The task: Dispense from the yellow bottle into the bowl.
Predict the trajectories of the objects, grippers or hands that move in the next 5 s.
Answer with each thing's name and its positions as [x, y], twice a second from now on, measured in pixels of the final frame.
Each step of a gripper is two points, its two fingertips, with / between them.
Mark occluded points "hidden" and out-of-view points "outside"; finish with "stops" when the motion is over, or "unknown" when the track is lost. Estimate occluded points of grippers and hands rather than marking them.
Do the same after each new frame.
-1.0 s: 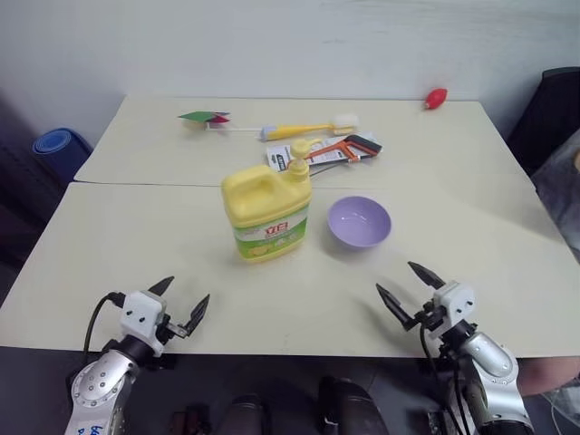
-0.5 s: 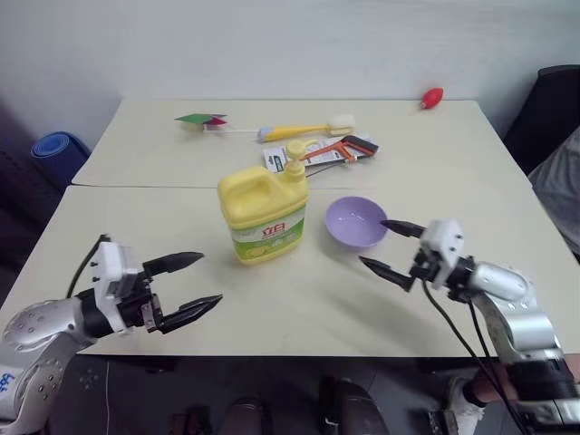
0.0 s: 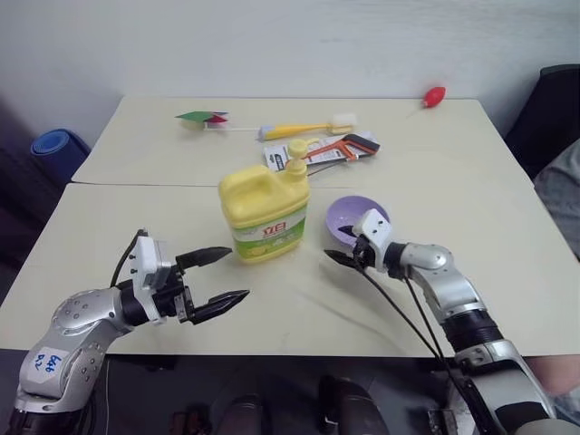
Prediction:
purple bowl: [358, 223] [352, 222] [359, 188] [343, 174] [339, 165] [339, 156] [333, 147] [332, 147] [332, 147] [333, 154] [336, 165]
left gripper: [233, 249]/[250, 291] [233, 244]/[251, 285] [259, 112]/[272, 136] [303, 120]/[306, 124] [308, 125]/[312, 130] [310, 125]/[314, 130] [308, 127]/[312, 131] [305, 129]/[309, 133] [304, 139]/[307, 143] [304, 142]/[307, 146] [304, 146]/[306, 150]
right gripper: [338, 228]/[324, 250] [333, 234]/[328, 239] [344, 212]/[341, 219] [331, 199]/[327, 208] [324, 188]/[321, 198] [325, 174]/[319, 185] [320, 165]/[314, 176] [320, 165]/[314, 176] [320, 165]/[314, 176] [322, 172]/[316, 182] [324, 180]/[318, 190]

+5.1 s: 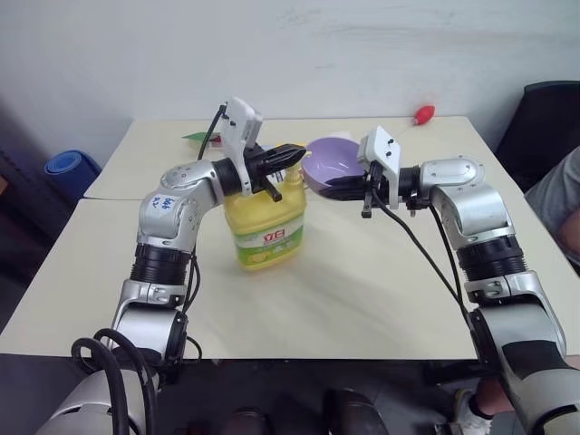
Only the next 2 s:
purple bowl: [336, 168] [336, 168] [361, 184] [406, 220] [429, 245]
yellow detergent pump bottle: [267, 220] [266, 222] [266, 219] [266, 212] [266, 208]
left gripper: [304, 147]/[306, 151] [303, 150]/[306, 154] [274, 147]/[277, 152] [215, 179]/[222, 190] [179, 267]/[195, 293]
right gripper: [324, 182]/[318, 191] [324, 183]/[318, 192] [348, 199]/[341, 208] [394, 227]/[385, 241] [421, 237]/[407, 265]

